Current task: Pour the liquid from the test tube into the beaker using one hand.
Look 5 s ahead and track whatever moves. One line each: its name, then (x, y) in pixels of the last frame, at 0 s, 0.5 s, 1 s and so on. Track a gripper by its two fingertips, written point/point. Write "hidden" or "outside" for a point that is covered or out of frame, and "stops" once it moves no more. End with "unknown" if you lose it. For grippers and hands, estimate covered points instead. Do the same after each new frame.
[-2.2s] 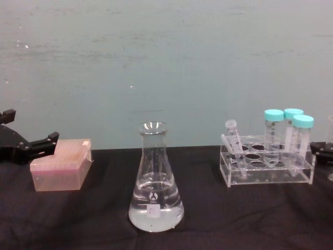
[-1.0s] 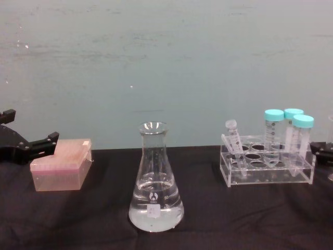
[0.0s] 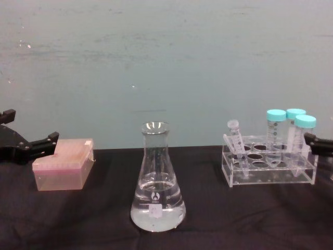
right gripper: (306, 137)/(332, 110) (272, 117)/(305, 91) (250, 118)/(279, 93) (241, 124)/(268, 99) (232, 130)/(257, 106) (223, 136)/(247, 112) (217, 142)/(239, 118) (219, 143)/(241, 120) (220, 144)/(242, 121) (220, 144)/(241, 121) (222, 142)/(241, 123)

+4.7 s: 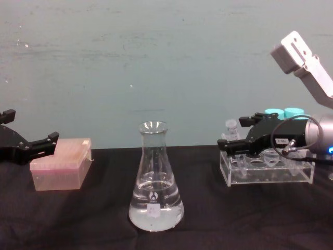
small clear test tube: (238, 149) (238, 147) (239, 146) (239, 134) (238, 106) (235, 85) (220, 83) (201, 87) (187, 92) (182, 95) (182, 96)
right gripper: (220, 144)/(241, 121) (223, 140)/(240, 123) (226, 136)/(240, 125) (228, 123)/(240, 116) (228, 96)/(241, 88) (224, 77)/(238, 68) (208, 76)/(223, 66) (188, 82)/(202, 71) (173, 91)/(184, 78) (165, 97)/(172, 82) (163, 100)/(166, 85)

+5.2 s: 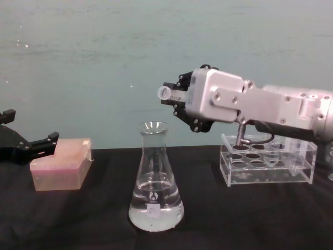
small clear test tube: (183, 96) (180, 99) (180, 97) (180, 95) (179, 95) (179, 95) (178, 94) (178, 93) (180, 92) (195, 90) (219, 96)
right gripper: (162, 101)/(165, 86) (159, 105)/(161, 90) (160, 107)/(160, 91) (162, 106)/(161, 90) (163, 106)/(160, 90) (164, 106)/(160, 90) (164, 105)/(160, 90) (165, 104)/(159, 89) (167, 102)/(162, 87) (175, 93)/(178, 79) (204, 90)/(212, 79)

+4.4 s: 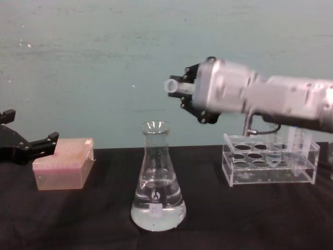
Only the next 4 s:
small clear test tube: (190, 89) (215, 95) (239, 100) (241, 110) (238, 120) (237, 127) (237, 132) (239, 148) (239, 148)
right gripper: (169, 94)/(171, 79) (198, 91)/(205, 79) (228, 88)/(240, 80) (231, 96)/(244, 89) (228, 108)/(241, 101) (226, 114)/(239, 107) (225, 120)/(238, 113) (221, 123)/(234, 111) (217, 127)/(239, 108)

